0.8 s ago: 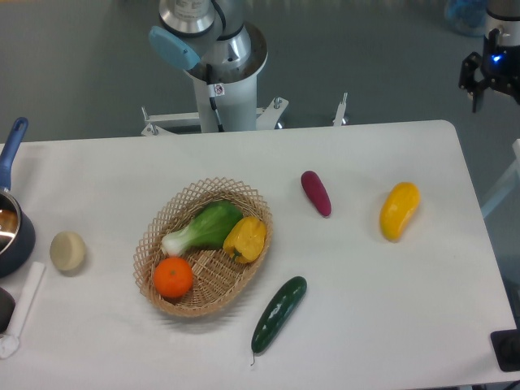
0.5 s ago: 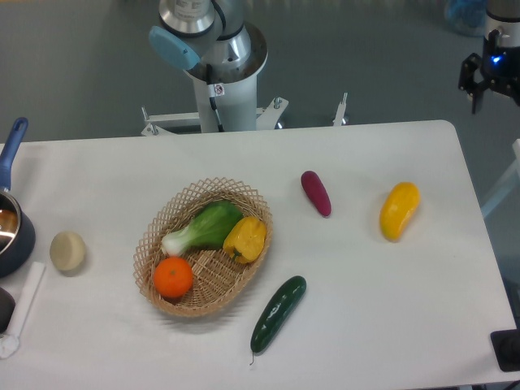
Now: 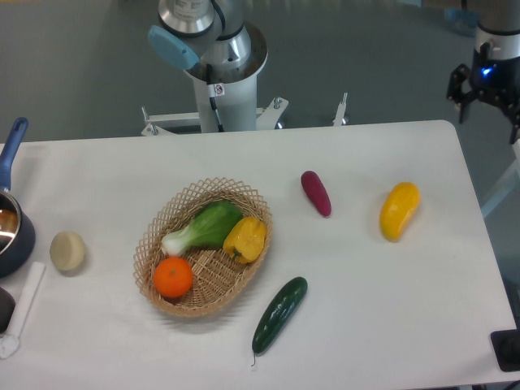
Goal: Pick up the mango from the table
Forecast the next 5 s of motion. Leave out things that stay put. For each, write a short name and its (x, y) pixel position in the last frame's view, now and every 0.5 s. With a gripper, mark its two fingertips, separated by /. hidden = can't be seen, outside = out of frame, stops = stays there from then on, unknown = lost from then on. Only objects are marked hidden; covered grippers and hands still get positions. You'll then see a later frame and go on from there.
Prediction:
yellow mango: (400, 211) (400, 211) (400, 211) (400, 211) (400, 211) (400, 211) (400, 211) (397, 212) (399, 214) (405, 221) (403, 217)
gripper: (515, 139)/(466, 121) (468, 165)/(422, 147) (433, 190)/(391, 172) (434, 207)/(394, 190) (416, 217)/(378, 198) (414, 216)/(377, 197) (416, 213)/(379, 194) (412, 215)/(380, 198) (407, 213)/(388, 203) (419, 225)/(397, 217) (418, 219)/(389, 216)

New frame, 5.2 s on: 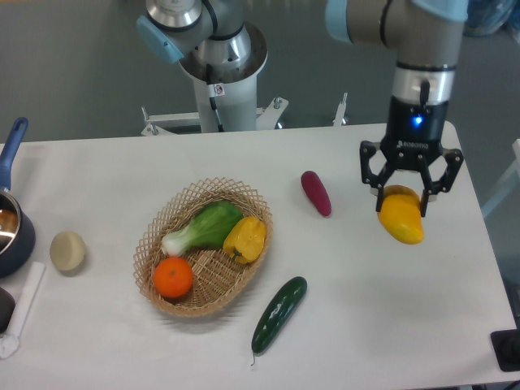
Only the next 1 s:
yellow mango: (401, 214) (388, 209) (390, 209)
gripper: (416, 212)/(386, 209) (402, 208)/(371, 204) (404, 209)/(373, 206)

